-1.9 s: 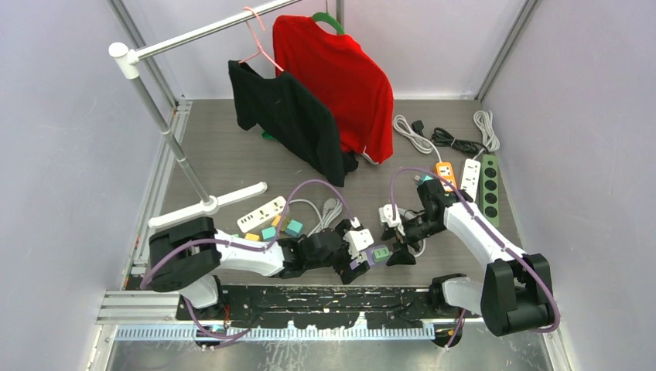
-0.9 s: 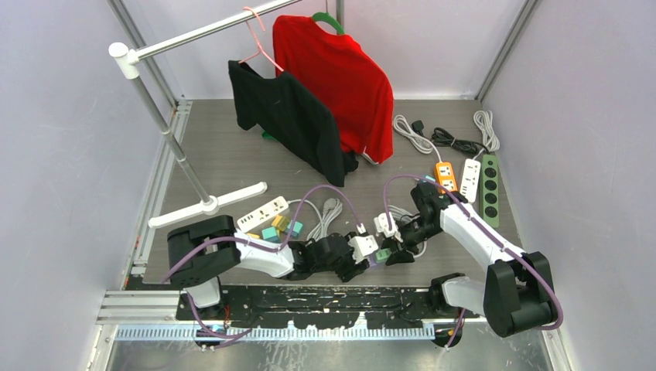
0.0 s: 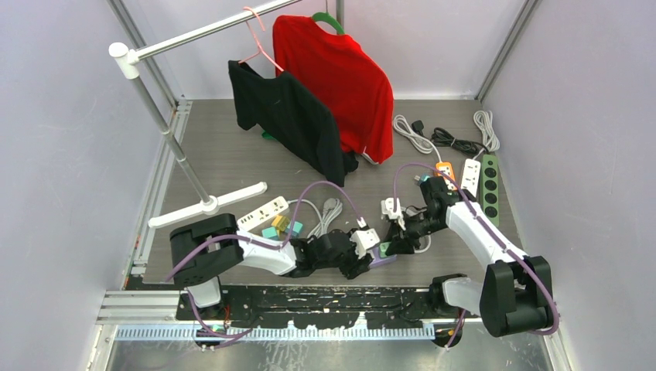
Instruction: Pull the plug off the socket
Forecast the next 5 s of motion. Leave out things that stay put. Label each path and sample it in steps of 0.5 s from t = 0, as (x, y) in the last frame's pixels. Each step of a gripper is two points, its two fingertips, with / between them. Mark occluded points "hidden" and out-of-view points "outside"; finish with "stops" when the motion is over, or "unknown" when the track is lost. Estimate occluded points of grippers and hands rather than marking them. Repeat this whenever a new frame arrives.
green plug: (385, 249) (388, 250) (390, 250) (392, 243) (393, 231) (390, 220) (385, 211) hidden hidden hidden hidden
robot's left gripper: (362, 254)/(368, 268) (363, 256)/(369, 271) (363, 258)/(371, 272) (362, 257)/(370, 270) (346, 245)/(363, 267) (350, 226)/(372, 247) (360, 208)/(389, 220) (367, 208)/(391, 221) (375, 206)/(389, 213) (373, 205)/(390, 213) (372, 211)/(384, 217)
robot's right gripper: (385, 252)/(384, 242) (385, 255)/(383, 245) (387, 260)/(383, 250) (390, 246)/(389, 237) (393, 231)/(395, 224) (390, 217)/(393, 215) (385, 204)/(387, 206) stops

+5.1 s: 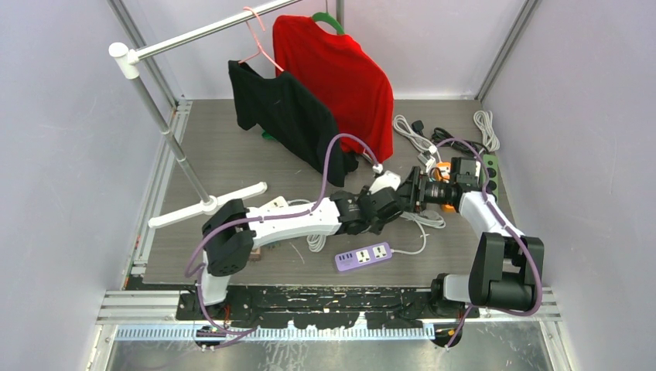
robot's left gripper: (365, 215)/(377, 221) (314, 232)/(326, 236) (295, 222)/(307, 223) (292, 218)/(305, 220) (294, 218)/(306, 219) (295, 218)/(307, 219) (294, 216)/(311, 218) (293, 210)/(312, 212) (286, 200)/(311, 201) (274, 168)/(301, 173) (222, 139)/(246, 147)
robot's right gripper: (383, 200)/(388, 205) (394, 199)/(401, 202) (395, 200)/(402, 203) (395, 199)/(402, 202) (395, 199)/(403, 202) (396, 199)/(403, 202) (396, 199)/(404, 202) (396, 199)/(404, 202) (397, 199)/(404, 202) (429, 158)/(446, 153) (469, 110)/(508, 108)

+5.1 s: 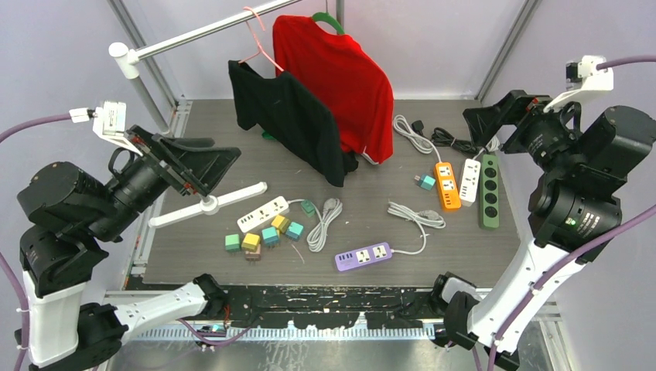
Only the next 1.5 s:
robot's left gripper: (219, 139)/(244, 146) (209, 143)/(236, 150) stops

